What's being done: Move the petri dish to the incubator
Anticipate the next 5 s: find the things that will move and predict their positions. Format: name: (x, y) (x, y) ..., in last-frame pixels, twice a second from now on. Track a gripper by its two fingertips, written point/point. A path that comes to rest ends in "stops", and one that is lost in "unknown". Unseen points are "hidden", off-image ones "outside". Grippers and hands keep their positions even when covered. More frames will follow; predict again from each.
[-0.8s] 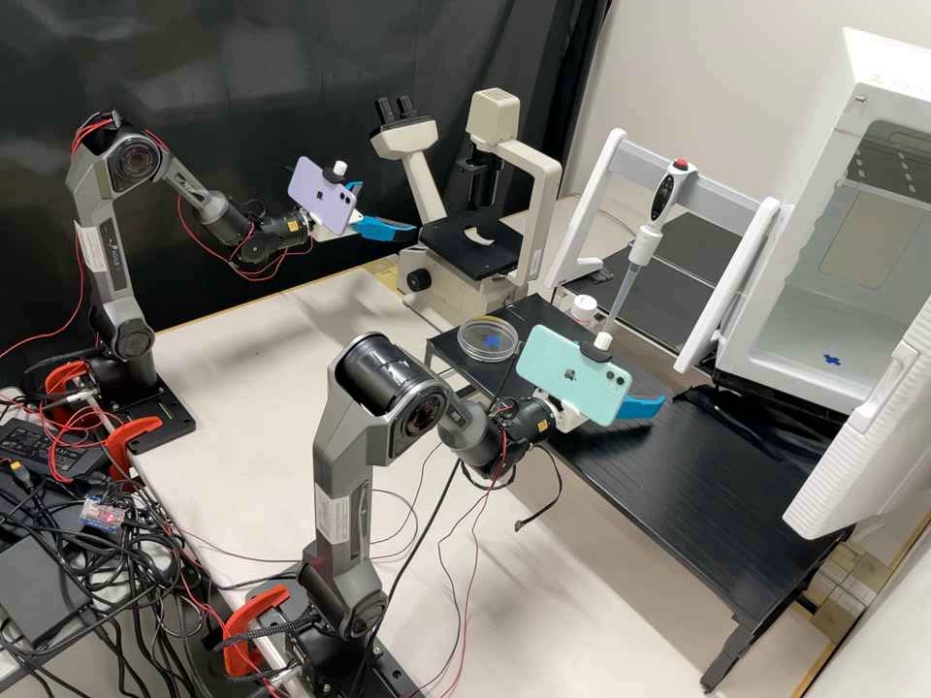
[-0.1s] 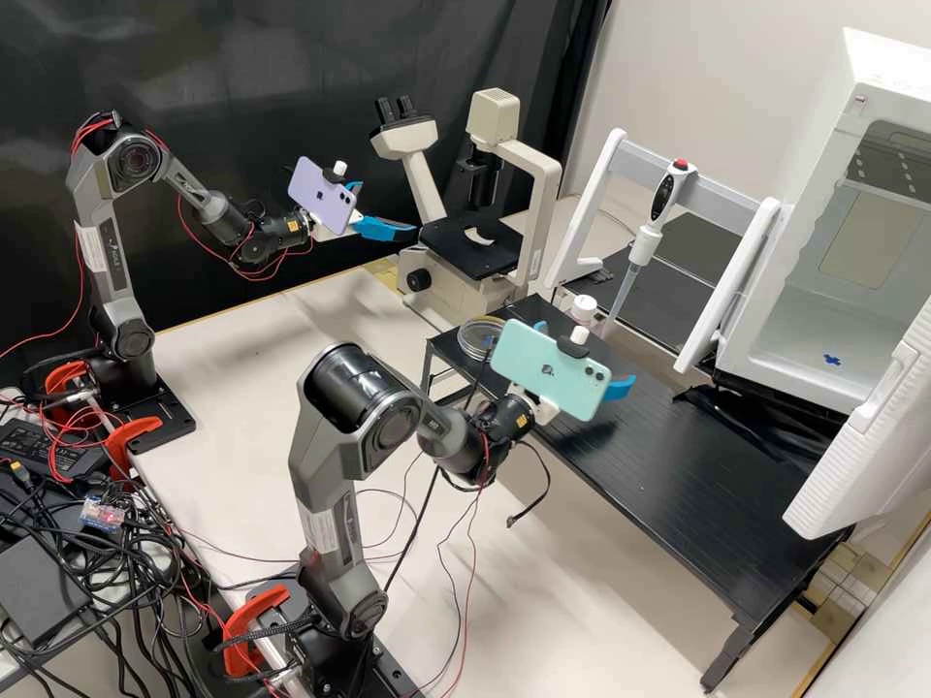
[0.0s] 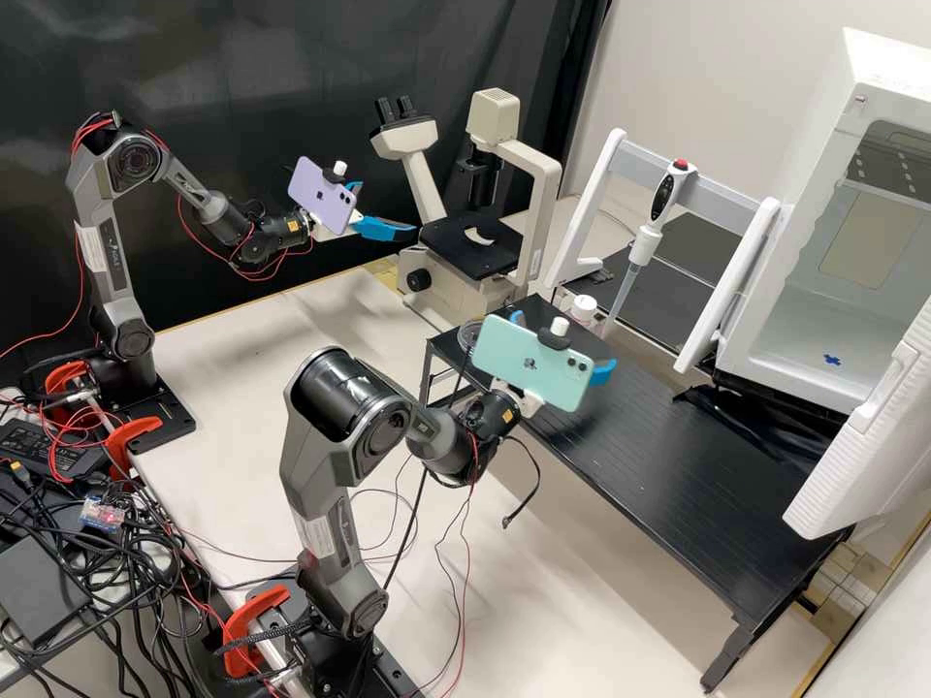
clear petri dish: (487, 339) hidden hidden hidden hidden hidden hidden (704, 381) (777, 374) (820, 355) (827, 352)
robot's right gripper: (610, 370)/(523, 322) (537, 340)/(445, 316) (529, 354)/(440, 330) (514, 347)/(459, 333) (514, 346)/(460, 332) (515, 345)/(460, 330) (563, 365)/(509, 345) (712, 404)/(657, 366) (809, 398)/(753, 354) (860, 376)/(806, 331) (880, 371)/(828, 328)

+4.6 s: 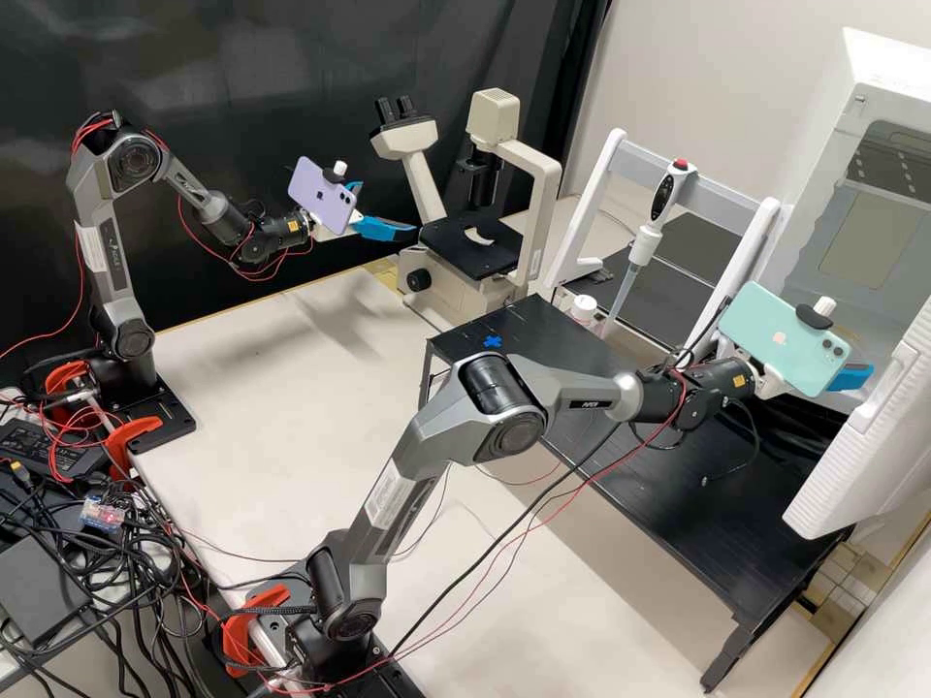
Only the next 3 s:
robot's right gripper: (865, 371)/(811, 328) (879, 370)/(828, 328) (864, 372)/(813, 331) (874, 394)/(792, 330) (871, 409)/(787, 343) (832, 437)/(747, 363) (724, 378)/(629, 313)

